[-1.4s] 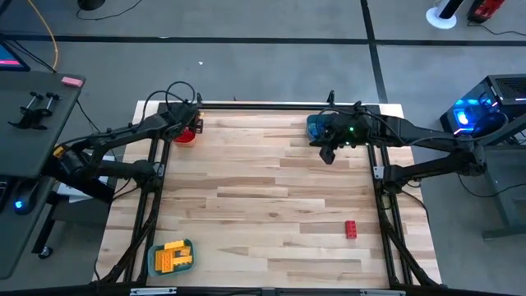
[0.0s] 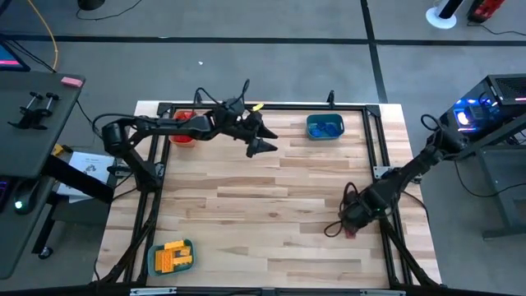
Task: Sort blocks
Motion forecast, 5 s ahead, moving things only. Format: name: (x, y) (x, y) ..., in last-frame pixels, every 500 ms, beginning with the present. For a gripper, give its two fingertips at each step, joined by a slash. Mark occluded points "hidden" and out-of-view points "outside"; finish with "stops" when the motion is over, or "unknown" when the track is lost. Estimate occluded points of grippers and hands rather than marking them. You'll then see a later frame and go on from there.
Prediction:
red toy brick: (351, 229) hidden hidden hidden hidden (287, 211) (284, 211) (284, 210) (284, 210) hidden hidden
robot's left gripper: (278, 138)/(278, 149) (252, 144)/(252, 156) (255, 147)/(254, 159) (258, 136)/(259, 149) (259, 135)/(260, 148) (261, 144)/(261, 157) (267, 156)/(268, 170) (284, 194)/(290, 208) (281, 200)/(284, 217) (278, 202)/(283, 217) (275, 203)/(276, 208)
robot's right gripper: (363, 223)/(363, 223) (326, 208)/(326, 208) (348, 239)/(348, 239) (347, 243)/(347, 243) (338, 224)/(338, 224) (300, 204)/(300, 204) (310, 171)/(310, 171) (339, 164)/(339, 164) (335, 173)/(335, 173) stops

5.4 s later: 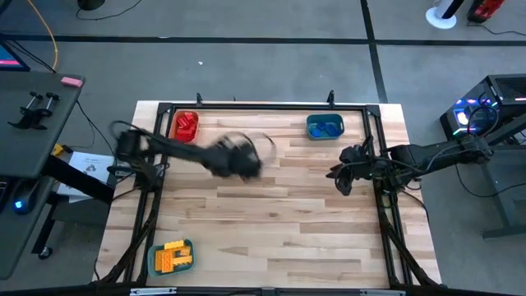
robot's left gripper: (242, 154)/(245, 158) (176, 133)/(181, 133) (173, 130)/(187, 132) (231, 131)/(240, 136) (216, 136)/(220, 146) (204, 150)/(204, 157) (206, 154)/(205, 160) stops
robot's right gripper: (331, 170)/(331, 170) (327, 168)/(327, 168) (326, 168)/(326, 168) (326, 170)/(326, 170) (317, 184)/(317, 184) (315, 168)/(315, 168) (329, 183)/(329, 183) (339, 178)/(339, 178) (336, 183)/(336, 183) (329, 190)/(329, 190) (329, 191)/(329, 191)

